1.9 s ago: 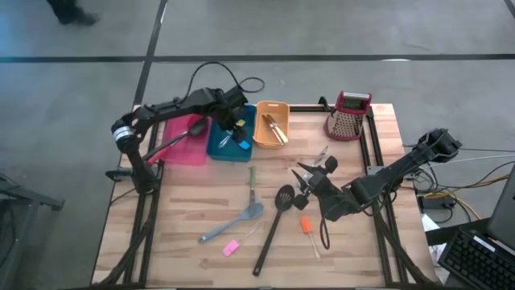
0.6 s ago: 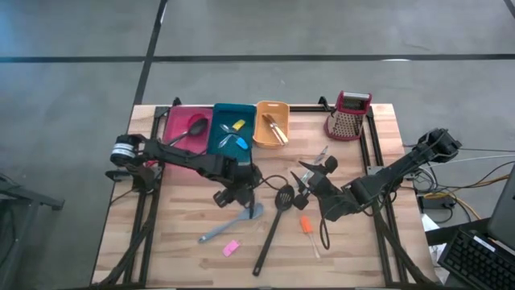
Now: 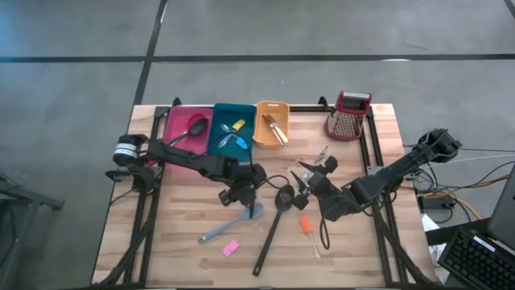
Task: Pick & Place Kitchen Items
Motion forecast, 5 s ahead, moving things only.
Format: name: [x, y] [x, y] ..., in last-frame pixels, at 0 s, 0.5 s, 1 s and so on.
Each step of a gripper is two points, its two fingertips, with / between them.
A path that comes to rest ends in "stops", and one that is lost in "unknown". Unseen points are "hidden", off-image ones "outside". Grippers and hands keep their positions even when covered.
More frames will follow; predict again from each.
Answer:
green-handled knife: [252, 192] [252, 190] [252, 188] [253, 189] [257, 189] [258, 176] [251, 162] [243, 165] [243, 171] [244, 171] [251, 171]
robot's left gripper: [257, 188]/[246, 196] [255, 180]/[247, 187] [256, 183]/[248, 189] [252, 188]/[248, 192] [250, 188]/[249, 190] [260, 171]/[259, 174] [260, 160]/[260, 163] [252, 169]/[252, 172] [252, 172]/[252, 175] [252, 172]/[252, 175] [253, 172]/[252, 179]
robot's right gripper: [291, 171]/[298, 163] [291, 171]/[299, 162] [292, 171]/[298, 163] [291, 171]/[299, 162] [292, 171]/[299, 163] [292, 171]/[299, 163] [288, 175]/[295, 167] [267, 185]/[272, 178] [252, 185]/[259, 175] [245, 174]/[250, 166] [248, 173]/[250, 171]

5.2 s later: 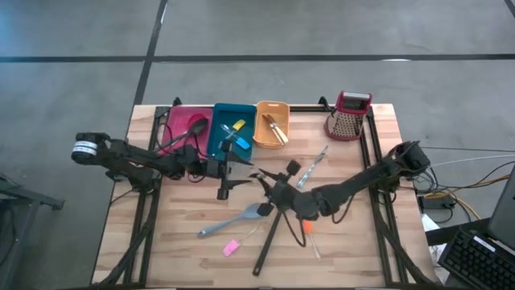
green-handled knife: [256, 172] [274, 114] [266, 100] [271, 117] [276, 129] stops
robot's left gripper: [254, 165]/[252, 180] [242, 155]/[242, 172] [232, 152]/[232, 170] [230, 153]/[229, 170] [230, 153]/[229, 171] [230, 153]/[229, 171] [230, 153]/[229, 171] [230, 154]/[229, 171] [232, 159]/[231, 175] [233, 182]/[232, 196] [233, 200]/[234, 214]
robot's right gripper: [256, 172]/[258, 170] [276, 135]/[278, 133] [274, 123]/[276, 122] [287, 137]/[290, 135] [284, 146]/[286, 144] [284, 147]/[289, 144] [278, 131]/[284, 126] [285, 123]/[288, 120] [289, 172]/[289, 170] [296, 175]/[297, 170] [317, 164]/[318, 161]

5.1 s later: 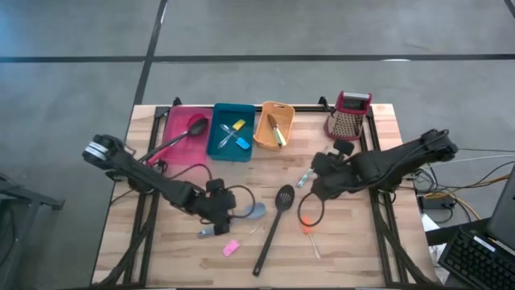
blue-gray silicone spoon: [234, 219] [234, 219] [235, 219] [235, 218] [232, 198] [215, 156] [198, 134] [186, 134] [178, 136] [176, 140] [178, 144]
robot's left gripper: [233, 201]/[235, 216] [234, 208]/[238, 222] [238, 208]/[240, 221] [241, 216]/[242, 218] [239, 204]/[239, 206] [225, 147]/[226, 150] [201, 117]/[203, 119] [187, 121]/[189, 122] [183, 129]/[185, 130] [184, 135]/[185, 136] [185, 139]/[187, 140]

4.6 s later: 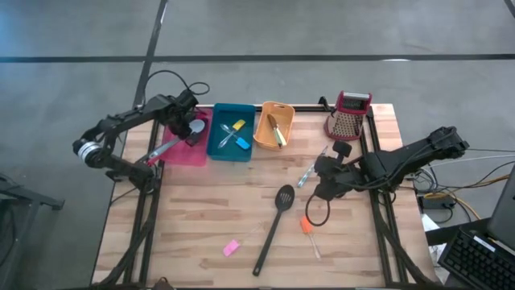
orange spatula with clear handle: [310, 235] [310, 235] [310, 235] [310, 235] [310, 235] [310, 235] [310, 235] [310, 235] [308, 235] [306, 232] [301, 223]
robot's left gripper: [184, 135]/[185, 136] [186, 140]/[187, 141] [181, 130]/[188, 137] [185, 123]/[194, 130] [214, 135]/[219, 145] [230, 153]/[233, 165] stops
robot's right gripper: [316, 165]/[316, 165] [317, 166]/[317, 166] [316, 166]/[316, 166] [314, 166]/[314, 166] [312, 184]/[312, 184] [316, 212]/[316, 211] [311, 224]/[316, 216] [304, 230]/[312, 217] [306, 233]/[312, 223] [309, 230]/[309, 230] [303, 222]/[303, 222]

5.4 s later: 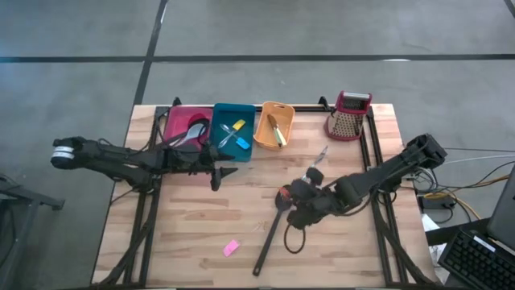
orange spatula with clear handle: [290, 201] [266, 181] [258, 175] [258, 175] [255, 168] [238, 129] [234, 115] [233, 117] [232, 123] [232, 130] [232, 132]
robot's left gripper: [235, 158]/[238, 169] [251, 163]/[251, 176] [262, 175]/[258, 189] [271, 179]/[269, 187] [266, 180]/[266, 181] [244, 137]/[244, 137] [229, 117]/[229, 118] [231, 129]/[231, 130] [227, 135]/[228, 135] [225, 131]/[230, 134] [232, 139]/[236, 144]
robot's right gripper: [289, 197]/[289, 197] [263, 179]/[263, 179] [256, 173]/[256, 173] [255, 174]/[255, 173] [258, 174]/[259, 170] [286, 168]/[291, 158] [298, 166]/[304, 159] stops

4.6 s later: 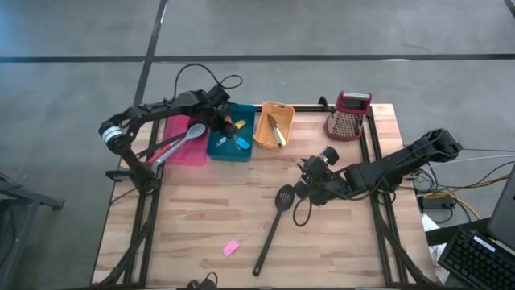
black slotted spoon: [274, 227] [274, 227] [274, 227] [274, 227] [274, 227] [275, 228] [276, 230] [277, 230] [278, 231] [281, 232] [292, 237]
robot's left gripper: [226, 131]/[231, 134] [234, 143]/[238, 149] [253, 178]/[256, 186] [258, 201]/[260, 208] [265, 215]/[267, 222] [268, 224]/[269, 231] [269, 228]/[270, 235] [271, 229]/[272, 235] [272, 232]/[272, 238] [275, 239]/[275, 245] [276, 241]/[276, 241]

